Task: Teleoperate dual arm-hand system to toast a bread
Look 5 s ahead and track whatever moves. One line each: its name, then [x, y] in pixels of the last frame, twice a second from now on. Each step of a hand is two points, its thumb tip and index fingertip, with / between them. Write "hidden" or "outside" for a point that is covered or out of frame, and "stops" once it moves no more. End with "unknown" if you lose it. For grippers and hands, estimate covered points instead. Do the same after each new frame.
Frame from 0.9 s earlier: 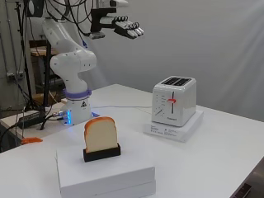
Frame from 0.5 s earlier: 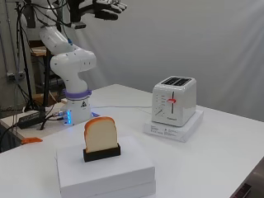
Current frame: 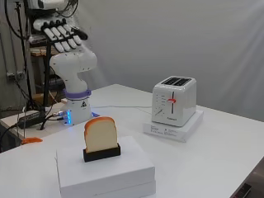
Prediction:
slice of bread: [101, 137] [101, 137] [101, 137] [101, 137] [100, 135] [102, 113] [142, 81] [183, 68] [187, 69] [182, 72] [182, 77]
five-fingered robot hand: [87, 38]/[80, 43] [61, 67]/[43, 82] [86, 108]/[84, 132] [94, 117]/[96, 137] [97, 121]/[99, 134] [99, 100]/[100, 102] [140, 71]/[146, 66] [181, 63]/[189, 59] [184, 64]/[193, 61] [179, 66]/[188, 64] [180, 67]/[191, 68]

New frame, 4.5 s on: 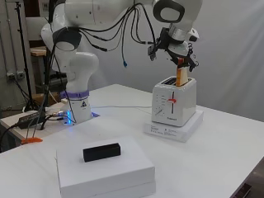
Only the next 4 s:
slice of bread: [182, 72] [182, 77] [182, 82] [181, 84] [181, 84] hidden hidden [180, 93] [180, 93]
red toaster lever: [172, 101] [172, 101] [172, 101] [172, 101] [172, 101] hidden hidden hidden [169, 111]
five-fingered robot hand: [179, 66]/[188, 64] [180, 67]/[191, 68] [182, 68]/[194, 72] [183, 74]/[196, 78] [183, 81]/[196, 88] [182, 94]/[195, 98] [179, 109]/[192, 113] [173, 105]/[186, 110] [174, 54]/[184, 52]

